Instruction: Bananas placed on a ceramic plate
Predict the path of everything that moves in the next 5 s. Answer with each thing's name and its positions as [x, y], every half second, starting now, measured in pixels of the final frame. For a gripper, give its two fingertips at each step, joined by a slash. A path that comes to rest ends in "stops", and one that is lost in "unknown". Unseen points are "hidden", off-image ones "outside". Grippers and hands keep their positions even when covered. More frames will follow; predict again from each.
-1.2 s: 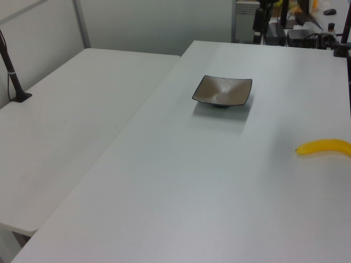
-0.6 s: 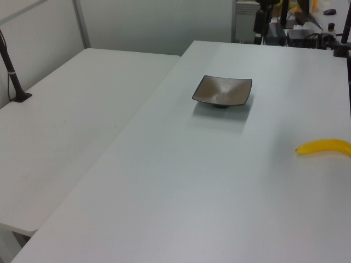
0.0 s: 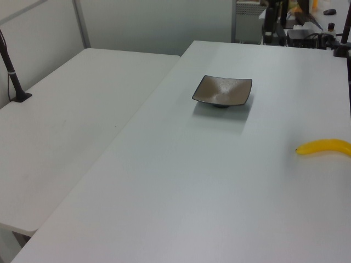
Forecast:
yellow banana: [328, 146] [328, 146] [328, 146] [328, 146] [328, 146] [328, 146] [328, 146] [328, 146] [327, 144] [315, 105] [301, 62]
gripper: [272, 33]/[268, 43] [310, 30]/[314, 39] [329, 58]/[337, 68] [324, 88]/[330, 100] [323, 114]/[330, 128] [323, 128]/[330, 143] [324, 133]/[331, 148] [327, 141]/[331, 150] [327, 143]/[330, 149] [315, 105]/[318, 109] [302, 58]/[304, 62]

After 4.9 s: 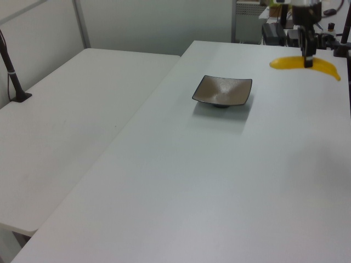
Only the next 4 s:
yellow banana: [305, 64] [284, 55] [253, 53] [229, 60] [220, 72] [220, 80] [218, 83] [217, 87] [217, 87]
gripper: [306, 64]/[308, 67] [287, 55]/[288, 58] [254, 52]/[254, 55] [232, 61]/[231, 64] [223, 74]/[222, 77] [223, 82]/[222, 85] [225, 78]/[221, 83] [236, 49]/[230, 55] [273, 17]/[264, 22]

